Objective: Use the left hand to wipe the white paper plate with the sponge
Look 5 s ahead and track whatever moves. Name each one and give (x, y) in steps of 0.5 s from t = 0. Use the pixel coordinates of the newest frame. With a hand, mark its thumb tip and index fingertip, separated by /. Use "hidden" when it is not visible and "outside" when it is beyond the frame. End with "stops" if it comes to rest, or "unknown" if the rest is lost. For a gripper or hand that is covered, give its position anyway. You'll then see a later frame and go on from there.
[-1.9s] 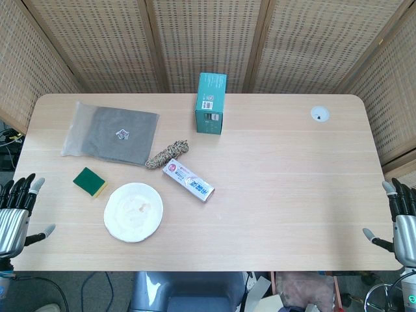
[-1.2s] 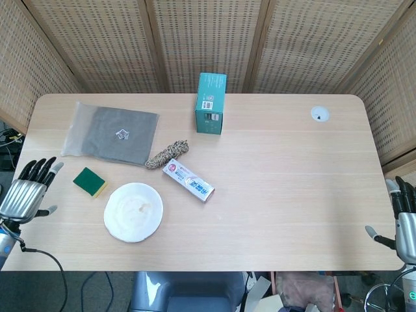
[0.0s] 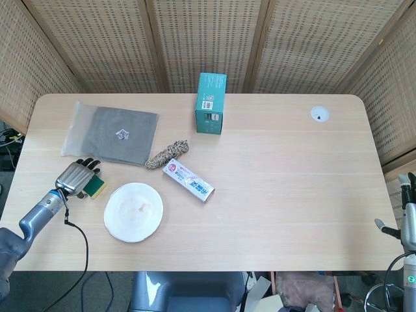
green and yellow sponge: (90, 182) (92, 181) (122, 188) (137, 197) (138, 198) (140, 188) (138, 190) (141, 186) (143, 192) stops
left robot hand: (86, 196)/(100, 171) (89, 192)/(103, 169) (118, 199)/(136, 182) (140, 211)/(155, 201) (141, 211)/(155, 203) (144, 203)/(157, 196) (144, 204)/(155, 198) (146, 201)/(159, 194) (148, 206)/(160, 200) stops

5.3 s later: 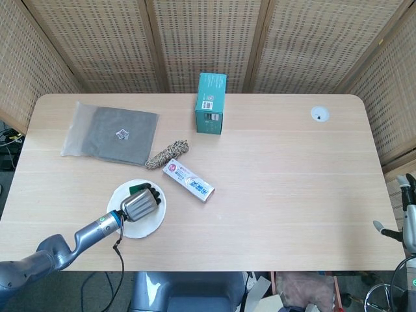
green and yellow sponge: (142, 195) (142, 192) (141, 195) (139, 186) (141, 187) (145, 189) (147, 193) (146, 188) (145, 185) (142, 181) (119, 176)
left robot hand: (147, 209)/(159, 201) (146, 205)/(161, 196) (146, 208)/(160, 200) (145, 200)/(159, 191) (148, 201)/(161, 193) (152, 204)/(164, 197) (154, 207)/(166, 201) (153, 202)/(165, 196) (152, 200)/(164, 193) (149, 195)/(162, 187) (124, 188)/(136, 172)

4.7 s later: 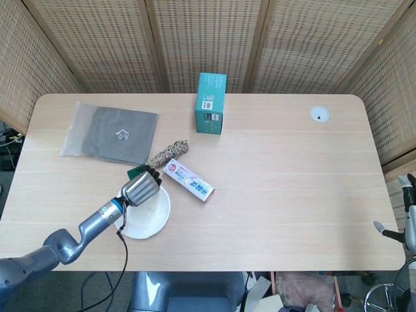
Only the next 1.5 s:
green and yellow sponge: (140, 177) (105, 175) (98, 179) (98, 179)
left robot hand: (147, 190)/(161, 182) (109, 187)/(120, 165) (98, 190)/(109, 159) (72, 194)/(67, 149)

